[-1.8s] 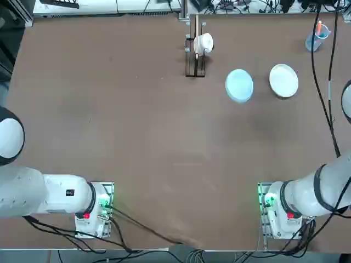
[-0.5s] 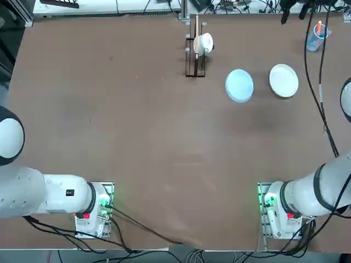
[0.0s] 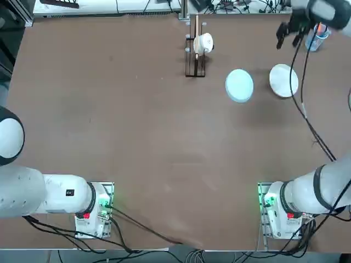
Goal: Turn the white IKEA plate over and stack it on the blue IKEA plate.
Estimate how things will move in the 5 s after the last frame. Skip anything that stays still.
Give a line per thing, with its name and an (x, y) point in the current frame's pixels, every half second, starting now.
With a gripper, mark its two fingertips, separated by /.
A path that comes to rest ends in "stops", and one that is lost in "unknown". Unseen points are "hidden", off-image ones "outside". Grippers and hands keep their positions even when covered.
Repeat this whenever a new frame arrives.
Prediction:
white plate: (284, 81) (284, 81) (284, 81) (285, 81) (286, 84) (288, 83) (283, 72) (263, 64) (243, 55) (232, 58) (226, 65)
right gripper: (278, 48)/(295, 46) (272, 78)/(286, 77) (270, 83)/(281, 82) (268, 88)/(277, 86) (270, 88)/(276, 87) (273, 84)/(276, 83) (270, 71)/(273, 70) (254, 57)/(257, 57) (238, 43)/(241, 45) (232, 47)/(234, 49) (228, 58)/(230, 60)

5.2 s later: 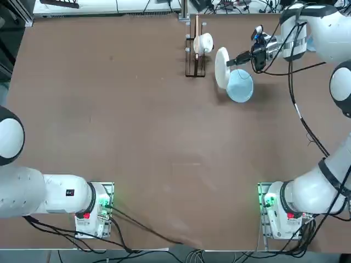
white plate: (222, 68) (226, 72) (227, 75) (227, 79) (229, 79) (237, 82) (239, 81) (239, 82) stops
right gripper: (227, 63)/(228, 65) (231, 68)/(232, 70) (233, 72)/(234, 74) (233, 78)/(234, 80) (237, 78)/(238, 81) (248, 82)/(248, 84) (252, 79)/(255, 82) (261, 75)/(265, 80) (275, 73)/(279, 79) (280, 59)/(285, 61) (267, 58)/(277, 56)

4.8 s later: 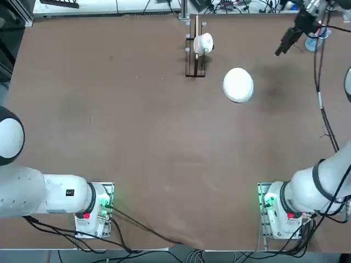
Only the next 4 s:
right gripper: (276, 55)/(284, 53) (257, 61)/(270, 60) (251, 77)/(263, 77) (250, 79)/(262, 78) (249, 81)/(261, 80) (250, 82)/(263, 82) (255, 80)/(268, 80) (259, 59)/(273, 59) (274, 33)/(289, 31)

